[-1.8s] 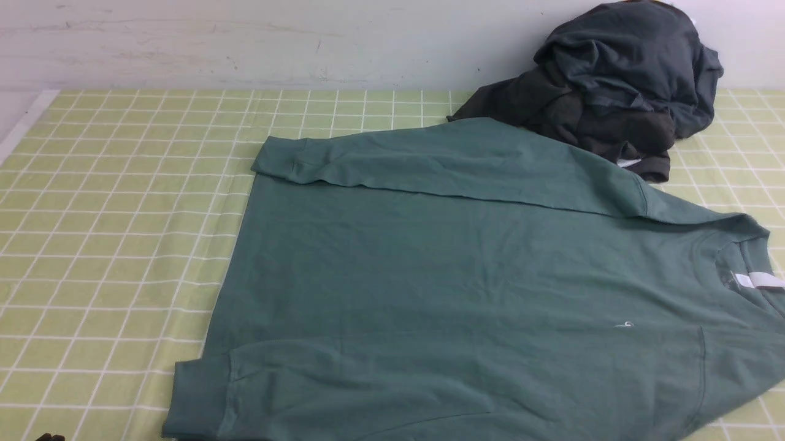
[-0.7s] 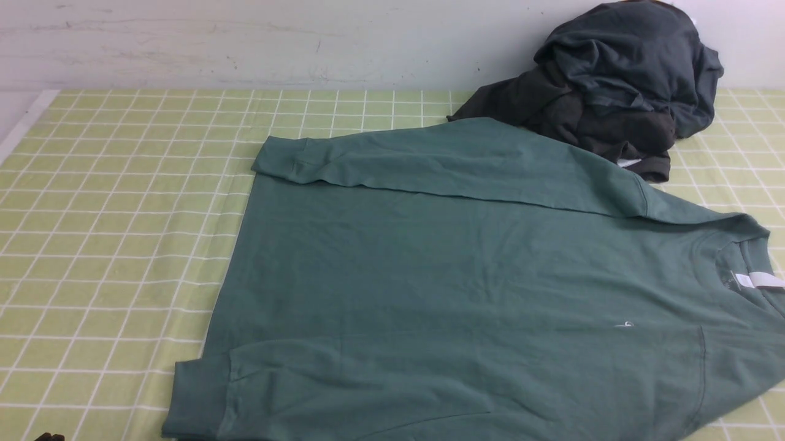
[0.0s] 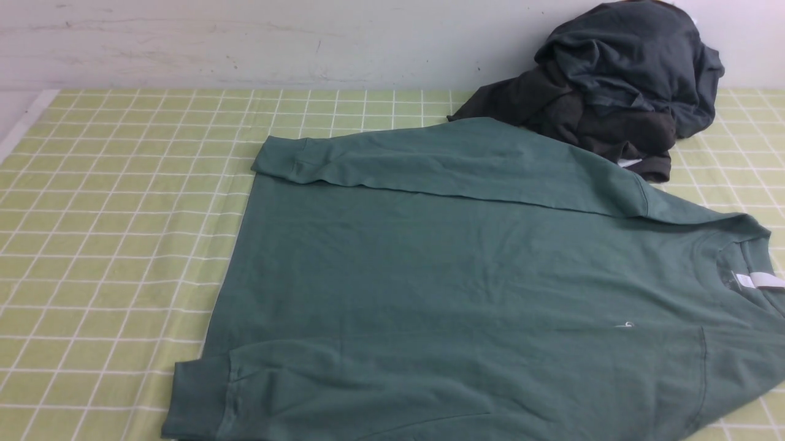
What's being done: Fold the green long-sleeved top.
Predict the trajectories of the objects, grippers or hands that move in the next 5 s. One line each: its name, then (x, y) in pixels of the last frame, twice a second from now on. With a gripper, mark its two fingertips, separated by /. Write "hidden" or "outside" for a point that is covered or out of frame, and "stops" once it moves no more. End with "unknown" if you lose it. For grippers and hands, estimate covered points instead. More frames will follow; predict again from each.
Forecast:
robot's left gripper: outside outside (160, 373)/(162, 373) (177, 368)/(206, 366) (203, 294)/(204, 294) (233, 186)/(235, 186) (254, 150)/(278, 152) (269, 159)/(275, 159) (236, 135)/(238, 135) (200, 306)/(205, 307) (185, 400)/(208, 417)
robot's right gripper: outside outside (726, 363)/(726, 362) (656, 375)/(657, 375) (650, 371)/(650, 371) (650, 371)/(650, 371) (650, 364)/(650, 364) (650, 363)/(650, 363) (650, 371)/(650, 371) (636, 382)/(636, 382) (625, 399)/(625, 399)

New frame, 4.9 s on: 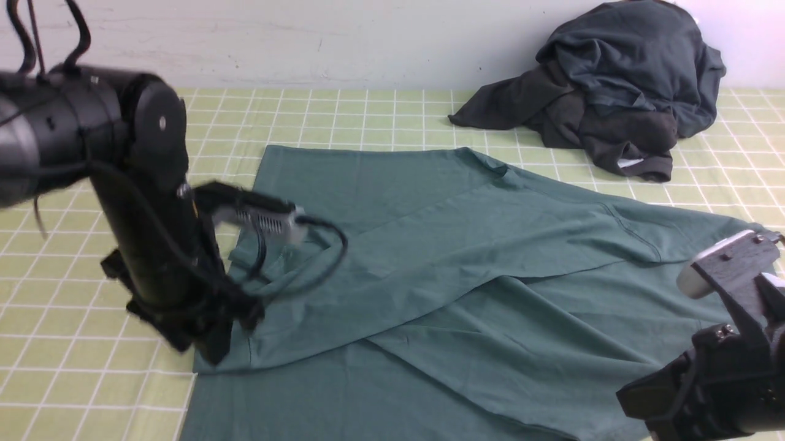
green long-sleeved top: (469, 306) (469, 306) (469, 306) (469, 306) (469, 305) (464, 291) (457, 267) (457, 241) (480, 213) stops
robot's left gripper: (191, 351)/(216, 363) outside outside (200, 427)/(200, 427) (203, 428)/(203, 428) (206, 432)/(206, 432) (201, 360)/(201, 360) (241, 191)/(241, 191) (256, 115)/(256, 115) (274, 155)/(285, 158) (277, 178)/(288, 180)
robot's right gripper: (627, 400)/(628, 400) (607, 393)/(608, 393) (604, 399)/(605, 399) (617, 337)/(618, 336) (704, 397)/(700, 365) (706, 410)/(702, 388) (712, 372)/(712, 371) (698, 202)/(699, 202) (659, 169)/(660, 168) (651, 178)/(651, 177) (651, 186)/(652, 186)

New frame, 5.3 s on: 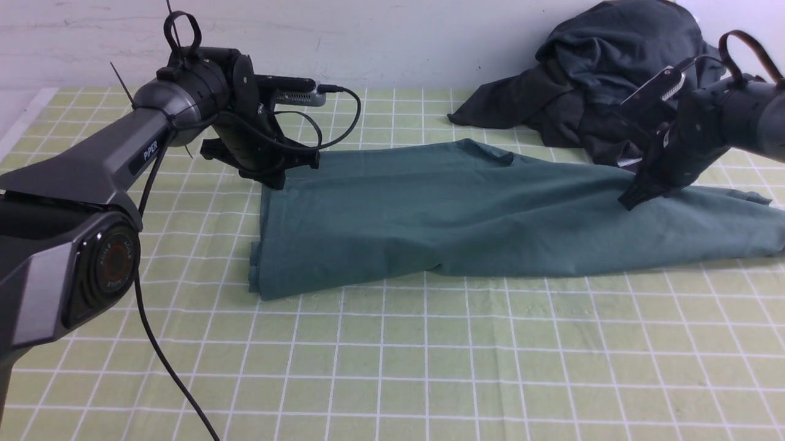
green long-sleeved top: (482, 217) (473, 201) (482, 201) (481, 201) (475, 202) (469, 202) (466, 202) (468, 205) stops
robot's left gripper: (285, 182)/(286, 182) (273, 105)/(273, 105) (250, 126)/(260, 127) (298, 175)/(308, 177) (276, 231)/(279, 232) (254, 57)/(257, 58) (118, 149)/(122, 151) outside (34, 375)/(38, 375) (35, 378)/(39, 378) (40, 369)/(44, 369)
robot's right gripper: (652, 188)/(653, 188) (653, 186)/(653, 185) (634, 158)/(645, 150) (718, 211)/(721, 210) (784, 243)/outside (762, 206)/outside (706, 244)/(728, 248) outside (570, 32)/(572, 32) (366, 135)/(392, 132) (386, 182)/(389, 181)

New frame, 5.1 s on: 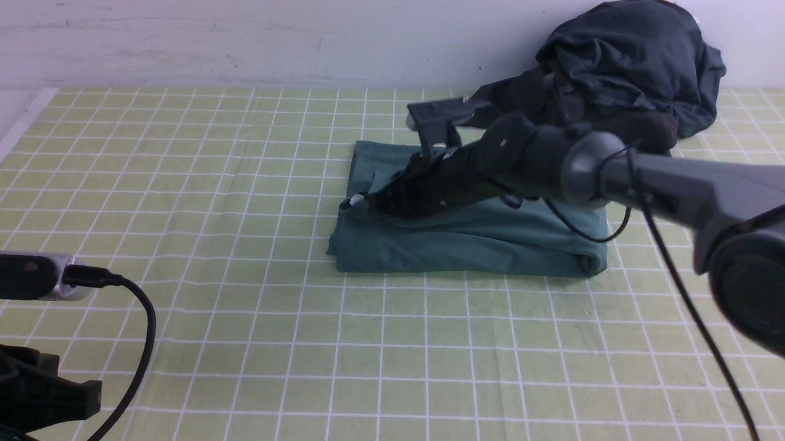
robot's left gripper: (41, 366)/(46, 366) (41, 366)/(46, 366) (40, 358)/(45, 359) (40, 358)/(44, 359) (40, 358)/(44, 359) (38, 361)/(43, 361) (36, 366)/(40, 366) (36, 366)/(40, 367) outside outside outside
robot's right gripper: (380, 208)/(381, 208) (362, 120)/(362, 120) outside outside outside outside outside stops

